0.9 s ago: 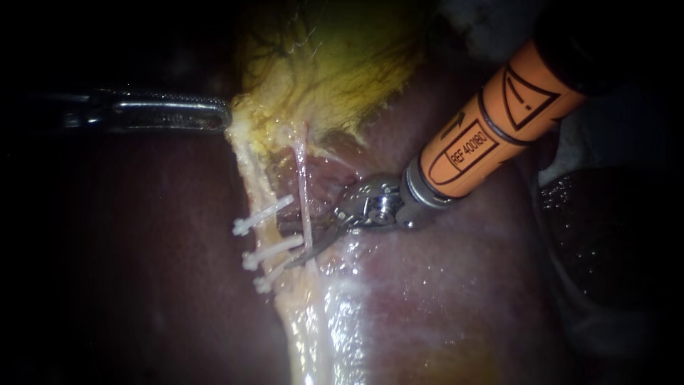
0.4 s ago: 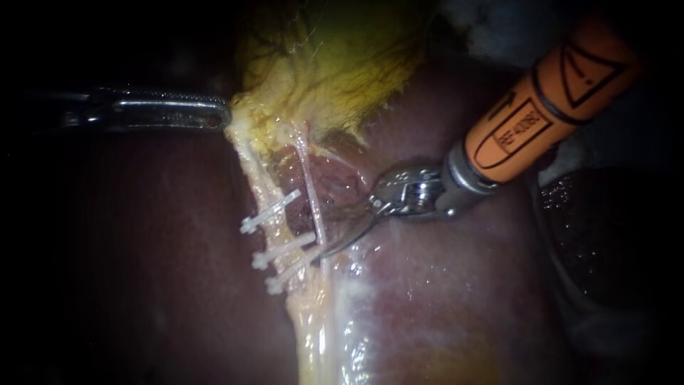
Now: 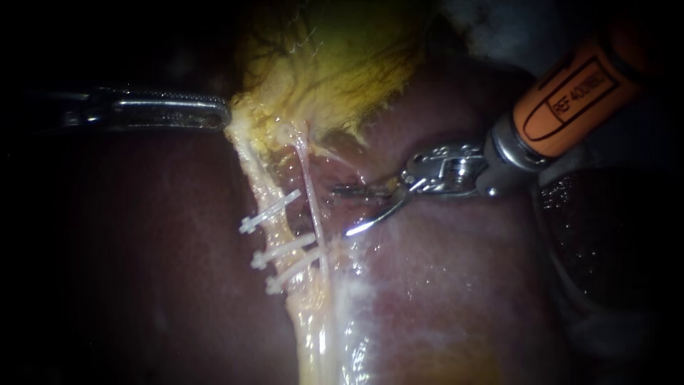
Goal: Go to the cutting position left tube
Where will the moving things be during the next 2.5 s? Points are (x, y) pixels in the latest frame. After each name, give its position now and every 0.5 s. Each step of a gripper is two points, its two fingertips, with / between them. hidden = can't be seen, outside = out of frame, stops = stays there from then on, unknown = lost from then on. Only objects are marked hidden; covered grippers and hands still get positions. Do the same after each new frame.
right gripper: (332, 190)/(346, 234) (300, 210)/(316, 252) (290, 219)/(301, 259) (272, 223)/(276, 261) (234, 234)/(255, 267) (220, 245)/(246, 276)

